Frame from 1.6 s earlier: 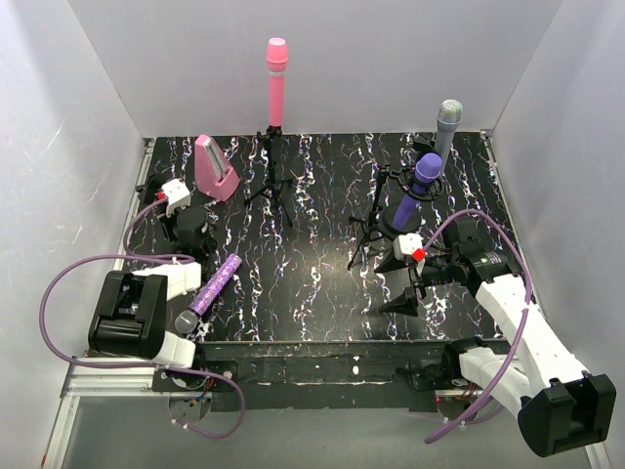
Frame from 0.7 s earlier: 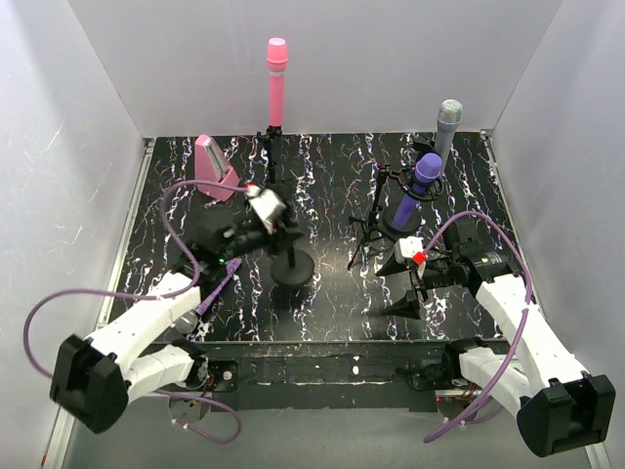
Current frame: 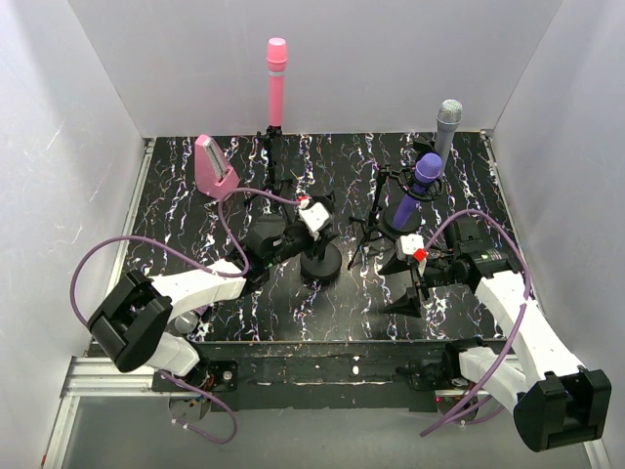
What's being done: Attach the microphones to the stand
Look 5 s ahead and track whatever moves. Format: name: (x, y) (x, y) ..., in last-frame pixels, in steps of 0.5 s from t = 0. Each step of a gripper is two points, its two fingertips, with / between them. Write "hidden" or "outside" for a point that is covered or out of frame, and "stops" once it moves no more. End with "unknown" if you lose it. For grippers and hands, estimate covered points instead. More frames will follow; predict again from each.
black round-base microphone stand: (320, 241) (320, 244) (319, 247) (319, 247) (319, 247) (312, 243) (303, 242) stops
robot's left gripper: (334, 226)/(338, 233) (313, 226)/(332, 249) (275, 233)/(301, 263) (295, 228)/(309, 257) (320, 222)/(324, 239) (321, 231)/(322, 234) (306, 221)/(309, 223) (306, 227)/(314, 231) (263, 231)/(297, 252) (213, 232)/(249, 249) (212, 235)/(243, 246)

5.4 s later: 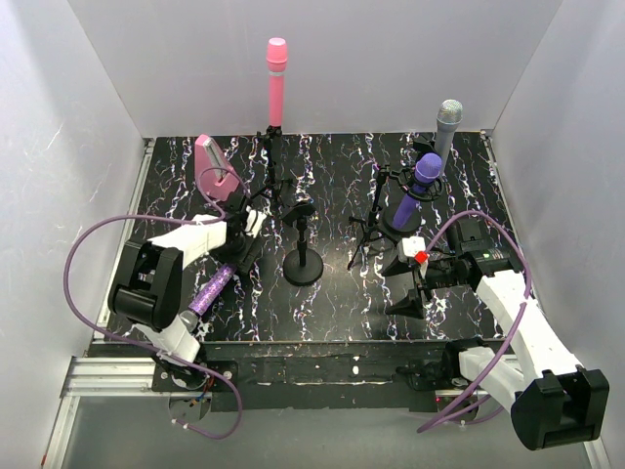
purple glitter microphone: (207, 295) (214, 284) (238, 231) (284, 197) (325, 172) (342, 186) (384, 206) (399, 234) (414, 262) (407, 246) (396, 221)
robot's left gripper: (225, 264)/(242, 272) (227, 246)/(239, 250) (216, 187)/(230, 194) (257, 107)/(265, 114) (321, 117)/(326, 125) (336, 132)/(343, 140) (310, 186)/(312, 205) (380, 279)/(397, 284) (394, 305)/(408, 310) (377, 299)/(385, 304) (377, 260)/(384, 272)
robot's right gripper: (384, 310)/(381, 276) (388, 311)/(384, 275) (391, 269)/(384, 223) (358, 242)/(351, 198) (327, 202)/(334, 166) (328, 217)/(331, 203) (408, 221)/(412, 196) (425, 245)/(420, 234) (411, 250)/(406, 240) (411, 271)/(411, 256) (400, 263)/(423, 217)

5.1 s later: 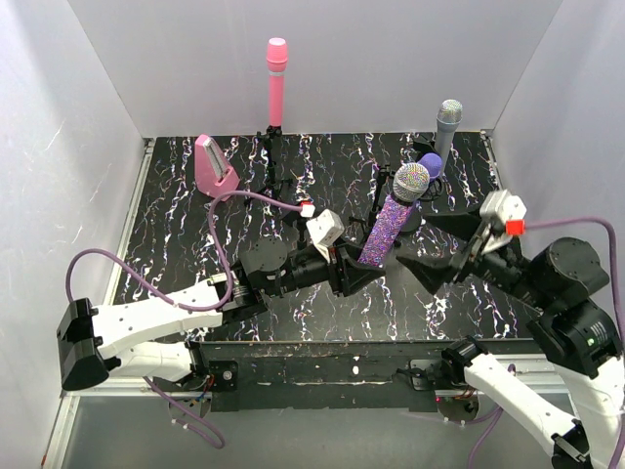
purple glitter microphone: (393, 215) (395, 213) (385, 213) (364, 202) (349, 181) (346, 180) (332, 171) (322, 176) (317, 181) (325, 179) (336, 178)
robot's left gripper: (379, 256)/(386, 268) (384, 252)/(391, 264) (373, 245)/(392, 276) (266, 227)/(287, 277) (242, 181)/(267, 209) (261, 191)/(266, 225) (288, 195)/(287, 229) (295, 203)/(293, 230) (295, 213)/(295, 220) (288, 196)/(288, 222) (297, 204)/(297, 218)
robot's right gripper: (395, 251)/(420, 215) (376, 215)/(391, 201) (368, 216)/(374, 204) (344, 210)/(346, 193) (335, 187)/(336, 172) (331, 185)/(330, 171) (321, 174)/(320, 162) (307, 184)/(305, 171) (303, 191)/(302, 178) (314, 183)/(313, 170) (323, 185)/(322, 170)

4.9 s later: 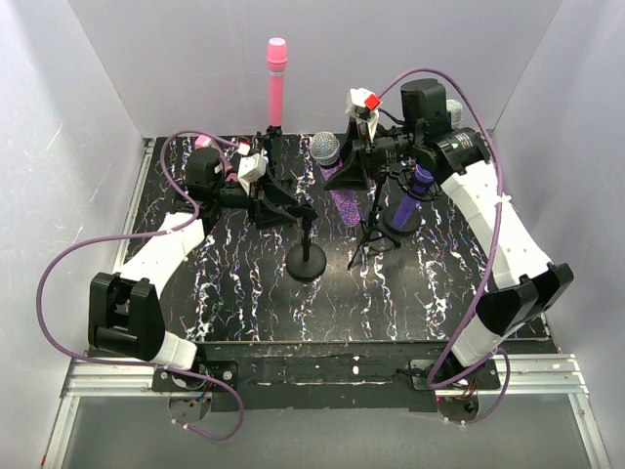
purple glitter microphone: (336, 178) (335, 179) (334, 178) (331, 181) (327, 187) (320, 190) (312, 190) (308, 190) stops
robot's left gripper: (298, 203)/(297, 220) (293, 204)/(296, 213) (282, 204)/(295, 221) (259, 195)/(273, 228) (283, 198)/(282, 235) (292, 197)/(289, 232) (296, 202)/(293, 224) (295, 208)/(294, 221) (294, 207)/(293, 221) (293, 196)/(293, 229) (291, 212)/(291, 219)
robot's right gripper: (323, 184)/(322, 170) (322, 185)/(321, 171) (321, 183)/(320, 169) (322, 191)/(320, 176) (317, 196)/(313, 180) (306, 202)/(301, 187) (301, 201)/(297, 186) (297, 202)/(293, 187) (299, 204)/(294, 189) (293, 203)/(290, 189) (293, 201)/(290, 187)

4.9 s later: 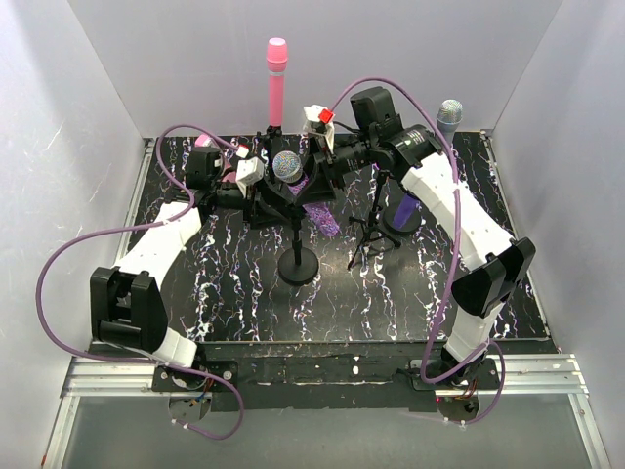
purple glitter microphone: (306, 191) (303, 191) (316, 180) (320, 186) (324, 189) (329, 190) (327, 194) (325, 197) (321, 197) (314, 203) (309, 206)
black round-base microphone stand: (297, 246) (299, 245) (299, 246) (299, 248) (304, 258) stops
robot's left gripper: (291, 207)/(291, 220) (291, 207)/(291, 223) (285, 201)/(288, 229) (286, 215)/(288, 223) (294, 237)/(295, 243) (276, 229)/(290, 260) (276, 215)/(287, 250) (290, 205)/(296, 242) (295, 212)/(298, 243) (297, 227)/(298, 237) (297, 226)/(297, 238)
robot's right gripper: (293, 202)/(290, 188) (290, 200)/(288, 187) (302, 187)/(301, 174) (307, 194)/(305, 180) (310, 196)/(308, 182) (316, 201)/(314, 186) (318, 208)/(312, 191) (316, 211)/(310, 194) (311, 211)/(306, 195) (304, 216)/(299, 201) (294, 220)/(289, 205)

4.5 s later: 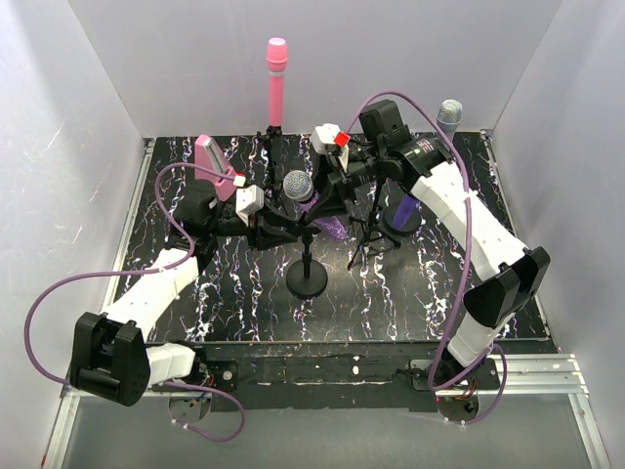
purple glitter microphone: (313, 203) (309, 206) (306, 208) (306, 212) (307, 215) (307, 213) (307, 213) (307, 213) (307, 213) (307, 213) (315, 195)
black round-base microphone stand: (306, 260) (306, 260) (306, 260) (306, 260) (306, 260) (306, 260) (306, 260) (306, 260) (306, 260) (306, 260) (312, 244)
robot's left gripper: (297, 226)/(298, 237) (297, 226)/(297, 238) (296, 218)/(298, 246) (296, 228)/(297, 235) (295, 225)/(296, 234) (290, 209)/(297, 243) (231, 192)/(262, 212) (252, 262)/(274, 278) (287, 250)/(307, 279) (296, 236)/(312, 253) (312, 228)/(317, 232)
robot's right gripper: (303, 217)/(298, 202) (294, 220)/(289, 205) (293, 220)/(288, 205) (293, 222)/(289, 208) (292, 225)/(288, 211) (295, 219)/(290, 193) (350, 194)/(362, 146) (430, 228)/(465, 204) (413, 258)/(442, 241) (408, 252)/(434, 232) (408, 251)/(433, 231)

